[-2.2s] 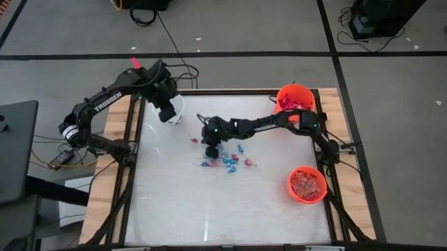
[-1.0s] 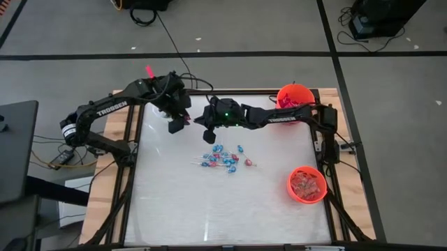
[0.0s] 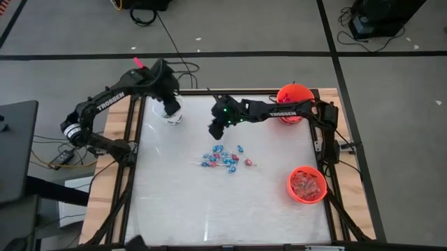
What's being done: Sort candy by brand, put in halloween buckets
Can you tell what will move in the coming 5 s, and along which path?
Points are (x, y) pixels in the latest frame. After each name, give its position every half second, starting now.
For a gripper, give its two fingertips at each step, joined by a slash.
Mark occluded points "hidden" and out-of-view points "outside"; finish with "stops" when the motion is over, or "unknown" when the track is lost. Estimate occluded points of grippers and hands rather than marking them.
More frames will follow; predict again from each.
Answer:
blue lollipop: (240, 149) (240, 149) hidden hidden hidden (220, 137) (212, 125) (204, 116) (203, 115) hidden hidden
robot's left gripper: (174, 99)/(176, 101) (165, 104)/(167, 106) (172, 102)/(174, 105) (168, 106)/(173, 112) (164, 97)/(170, 103) (182, 104)/(184, 112) (200, 112)/(200, 120) (206, 113)/(206, 121) (206, 114)/(206, 118) (189, 96)/(191, 99) (167, 104)/(170, 106)
robot's right gripper: (208, 125)/(211, 120) (224, 134)/(227, 130) (237, 142)/(240, 137) (239, 152)/(243, 147) (243, 156)/(246, 152) (236, 151)/(236, 151) (214, 127)/(214, 127) (207, 120)/(207, 120) (206, 120)/(206, 120) (215, 124)/(218, 119) (224, 132)/(228, 127)

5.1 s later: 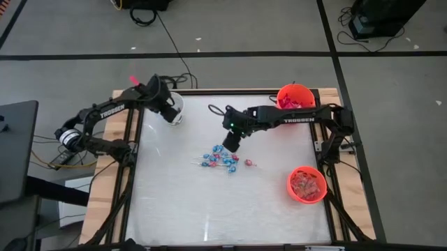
red lollipop: (249, 162) hidden hidden hidden (224, 137) (216, 125) (214, 122) (214, 121) hidden hidden hidden
robot's left gripper: (167, 107)/(170, 110) (165, 103)/(172, 108) (169, 88)/(176, 95) (186, 100)/(191, 108) (201, 108)/(204, 117) (212, 117)/(212, 129) (217, 118)/(217, 128) (216, 118)/(217, 122) (183, 102)/(186, 106) (162, 96)/(166, 99) (157, 109)/(162, 111)
robot's right gripper: (228, 137)/(232, 131) (243, 165)/(246, 159) (254, 170)/(257, 164) (250, 168)/(251, 167) (231, 147)/(232, 147) (219, 129)/(219, 128) (217, 127)/(217, 126) (216, 126)/(217, 126) (224, 135)/(229, 128) (228, 139)/(234, 133) (228, 140)/(234, 135)

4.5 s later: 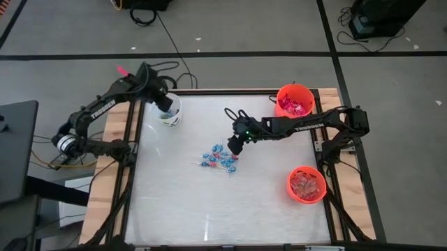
red lollipop: (235, 157) (235, 157) hidden hidden (235, 157) (229, 148) (223, 138) (218, 131) (215, 127) hidden hidden
blue lollipop: (220, 148) (220, 148) (220, 148) (220, 148) (220, 148) (220, 148) (220, 148) (220, 148) (218, 144) (204, 130) (201, 127)
blue lollipop: (231, 160) (231, 160) (231, 160) (231, 160) (231, 160) (225, 152) (219, 144) (214, 138) (216, 141) hidden hidden
robot's left gripper: (162, 96)/(166, 99) (157, 109)/(162, 111) (156, 102)/(164, 106) (171, 101)/(177, 108) (188, 107)/(192, 114) (195, 116)/(199, 123) (214, 124)/(216, 131) (218, 122)/(220, 127) (219, 123)/(219, 123) (184, 98)/(184, 98) (165, 101)/(165, 101)
robot's right gripper: (228, 139)/(234, 133) (228, 140)/(234, 135) (227, 143)/(233, 138) (237, 161)/(239, 153) (236, 164)/(237, 156) (236, 157)/(236, 157) (222, 141)/(222, 141) (219, 135)/(219, 135) (219, 136)/(219, 133) (223, 141)/(225, 134) (224, 135)/(227, 129)

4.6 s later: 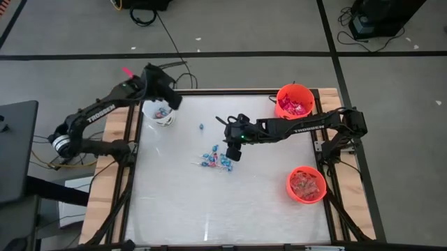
blue lollipop: hidden hidden hidden (228, 148) (223, 145) (218, 142) (212, 132) (207, 125) (207, 123) (193, 107) (172, 98)
robot's left gripper: (177, 94)/(177, 94) (165, 102)/(165, 102) (162, 110)/(164, 111) (164, 95)/(171, 97) (176, 101)/(181, 105) (194, 115)/(197, 119) (203, 119)/(203, 125) (209, 121)/(209, 129) (210, 121)/(210, 125) (201, 108)/(201, 110) (169, 98)/(172, 100)
robot's right gripper: (224, 141)/(226, 134) (224, 135)/(227, 129) (227, 134)/(231, 130) (231, 157)/(234, 152) (231, 157)/(234, 152) (228, 146)/(228, 146) (214, 136)/(214, 136) (209, 130)/(209, 130) (208, 129)/(208, 128) (211, 130)/(213, 125) (206, 137)/(211, 130)

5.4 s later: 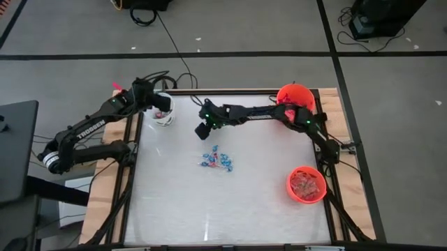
robot's left gripper: (157, 95)/(162, 97) (155, 100)/(164, 102) (158, 99)/(166, 101) (158, 99)/(167, 102) (163, 103)/(170, 107) (179, 105)/(183, 109) (186, 97)/(189, 101) (184, 96)/(186, 103) (181, 90)/(185, 100) (183, 90)/(185, 97) (182, 90)/(183, 93)
robot's right gripper: (200, 127)/(206, 122) (198, 123)/(205, 119) (198, 127)/(206, 125) (199, 130)/(204, 130) (200, 128)/(200, 128) (189, 111)/(189, 111) (188, 103)/(188, 103) (189, 102)/(189, 102) (187, 96)/(187, 96) (184, 95)/(184, 95) (183, 99)/(184, 98)

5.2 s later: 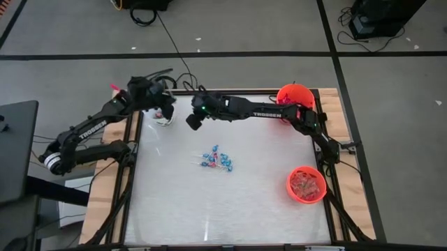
blue lollipop: (215, 149) (215, 149) hidden hidden hidden (198, 125) (196, 120) (193, 115) (192, 111) stops
robot's left gripper: (174, 96)/(176, 98) (160, 108)/(163, 110) (160, 104)/(166, 107) (162, 100)/(168, 105) (170, 107)/(175, 112) (187, 117)/(189, 122) (191, 102)/(196, 113) (196, 108)/(197, 119) (197, 108)/(197, 116) (194, 110)/(194, 115) (194, 109)/(194, 112)
robot's right gripper: (192, 108)/(195, 105) (202, 126)/(206, 122) (219, 146)/(222, 141) (216, 150)/(216, 143) (217, 151)/(216, 147) (205, 136)/(205, 136) (198, 109)/(198, 109) (194, 114)/(194, 114) stops

